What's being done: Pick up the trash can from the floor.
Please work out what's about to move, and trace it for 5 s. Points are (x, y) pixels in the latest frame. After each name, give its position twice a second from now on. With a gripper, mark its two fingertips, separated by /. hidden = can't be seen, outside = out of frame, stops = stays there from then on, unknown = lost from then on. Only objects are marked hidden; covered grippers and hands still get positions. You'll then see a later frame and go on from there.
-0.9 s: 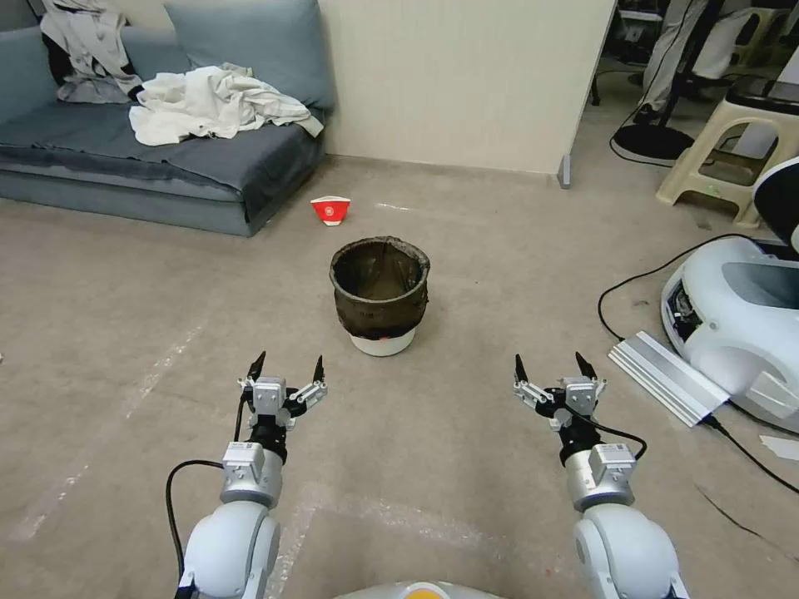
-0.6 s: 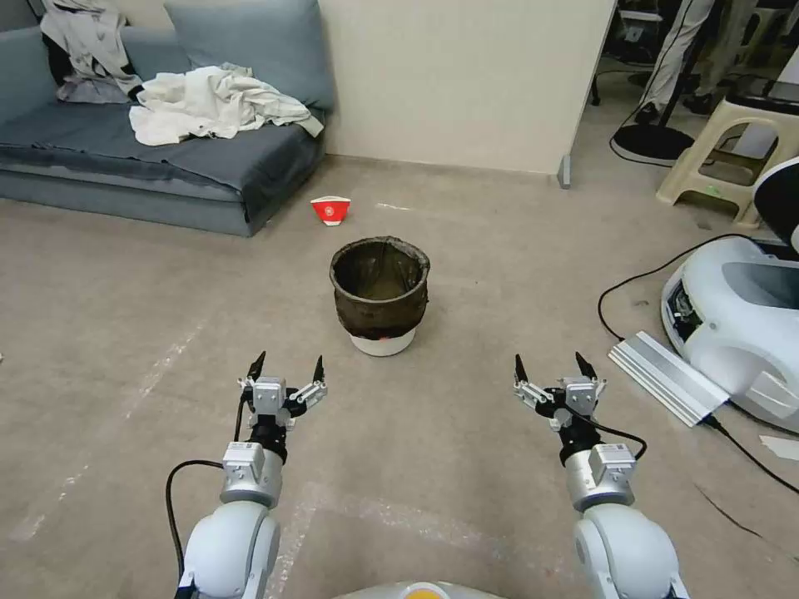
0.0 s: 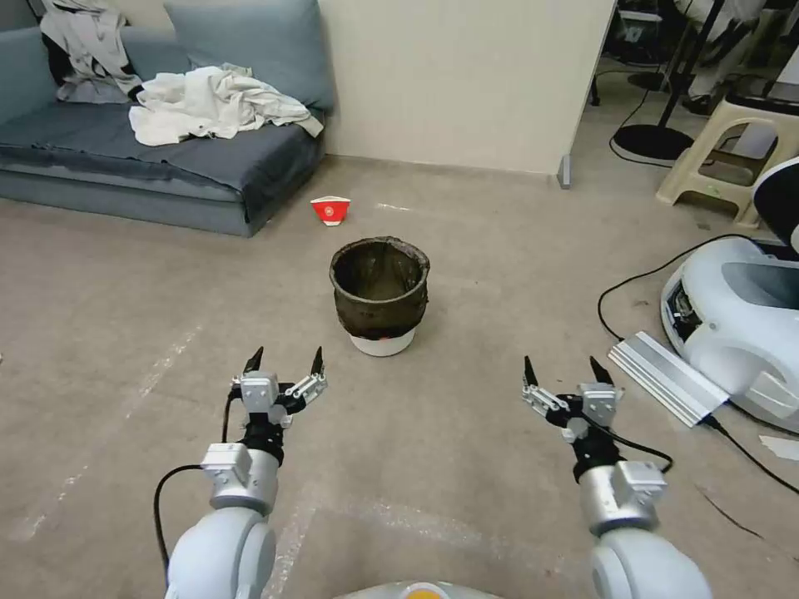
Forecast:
trash can with black liner: (380, 295) (380, 295) (380, 295) (378, 308) (376, 324) (374, 349) (371, 374) (370, 384) stops
robot's left gripper: (263, 348)/(322, 346) (250, 349)/(312, 344) (243, 350)/(305, 345) (240, 349)/(303, 344) (240, 349)/(302, 344) (240, 349)/(302, 344) (246, 350)/(306, 345) (266, 338)/(320, 336) (306, 352)/(351, 351) (304, 357)/(347, 357) (311, 367)/(347, 366)

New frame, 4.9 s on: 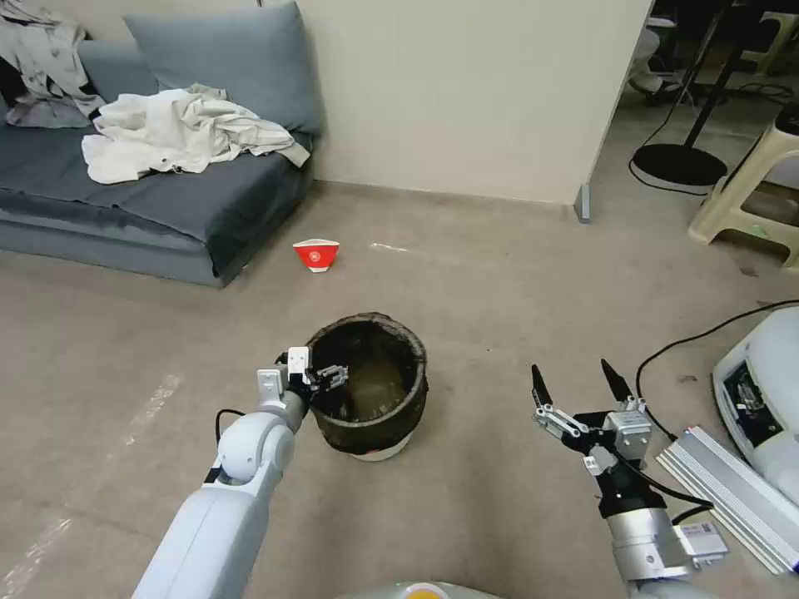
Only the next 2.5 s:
trash can with black liner: (367, 386) (376, 398) (385, 391) (377, 368) (374, 350) (374, 347)
robot's left gripper: (307, 366)/(348, 365) (321, 367)/(340, 366) (329, 360)/(331, 360) (322, 343)/(325, 343) (312, 322)/(314, 321) (312, 321)/(315, 320)

